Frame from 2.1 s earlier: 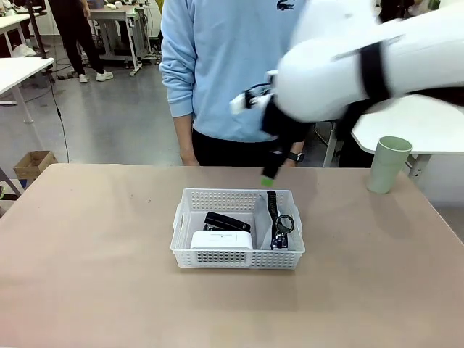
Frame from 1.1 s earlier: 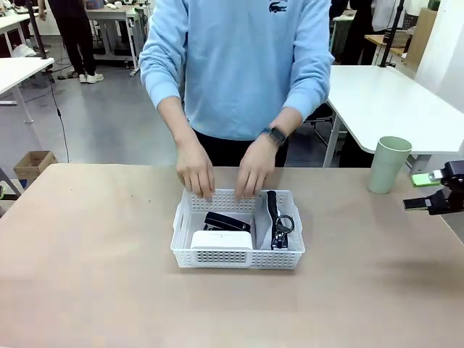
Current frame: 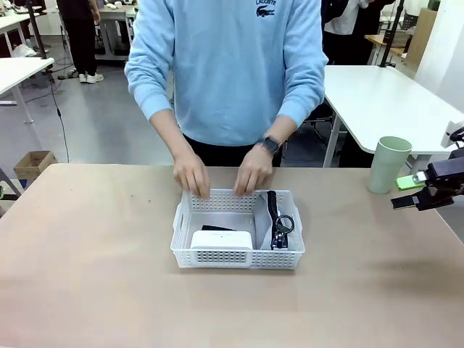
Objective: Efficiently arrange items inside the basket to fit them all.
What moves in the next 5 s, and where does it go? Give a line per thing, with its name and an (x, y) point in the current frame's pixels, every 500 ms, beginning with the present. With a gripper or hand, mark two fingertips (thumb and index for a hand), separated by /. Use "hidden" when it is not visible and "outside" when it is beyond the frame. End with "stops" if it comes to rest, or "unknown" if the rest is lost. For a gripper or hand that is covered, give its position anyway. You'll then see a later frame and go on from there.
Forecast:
hand on the left: (207, 189)/(206, 199) (177, 178)/(172, 189) (191, 179)/(186, 191) (178, 180)/(173, 191) (185, 180)/(181, 192) (194, 179)/(190, 191) (203, 179)/(199, 191) stops
hand on the right: (236, 189)/(239, 196) (276, 177)/(280, 189) (266, 180)/(270, 191) (272, 179)/(276, 191) (272, 179)/(276, 191) (275, 180)/(279, 192) (281, 180)/(285, 191) stops
robot's right gripper: (392, 205)/(396, 184) (392, 199)/(396, 184) (397, 153)/(400, 166) (404, 148)/(405, 160) outside/(454, 156) outside/(451, 170) (458, 163)/(443, 170) (450, 149)/(434, 164) (449, 150)/(433, 164) (427, 150)/(415, 166) (421, 138)/(409, 157)

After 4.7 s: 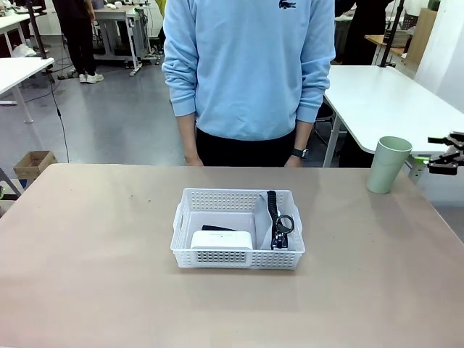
robot's right gripper: (427, 143)/(414, 161) (417, 142)/(406, 160) (407, 163)/(398, 180) (401, 164)/(392, 179) (397, 167)/(392, 182) (388, 170)/(387, 186) (377, 170)/(377, 185) (373, 166)/(374, 180) (375, 156)/(376, 169) (374, 154)/(376, 166) (372, 158)/(372, 162)

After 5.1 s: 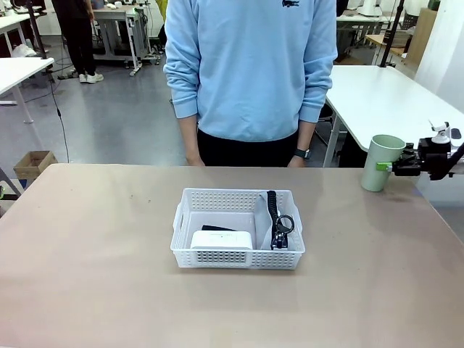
light green cup: (382, 162) (406, 140) (428, 184) (400, 190) (359, 182) (316, 177) (268, 179) (239, 183) (230, 189) (229, 195) (229, 199)
robot's right gripper: (372, 158)/(372, 162) (392, 130)/(394, 134) (411, 176)/(425, 194) (410, 174)/(429, 198) (394, 173)/(414, 198) (292, 169)/(300, 193) (230, 177)/(233, 200) (229, 176)/(233, 199) (221, 186)/(219, 206) (224, 188)/(219, 208) (223, 200)/(219, 220)

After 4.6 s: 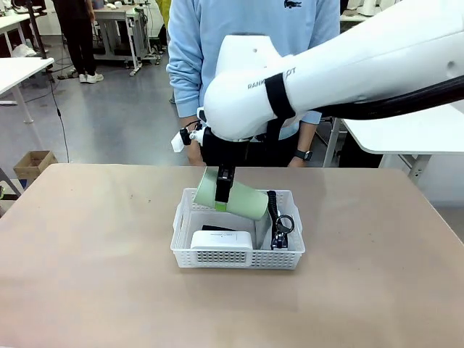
light green cup: (230, 196) (228, 200) (227, 205) (226, 208) (225, 211) (224, 216) stops
robot's right gripper: (224, 190)/(219, 210) (223, 202)/(219, 222) (220, 202)/(217, 223) (220, 203)/(216, 224) (220, 201)/(216, 224) (220, 201)/(216, 223) (225, 184)/(219, 206) (286, 154)/(285, 159) (385, 174)/(407, 156) (396, 217)/(416, 188) (403, 199)/(427, 172)

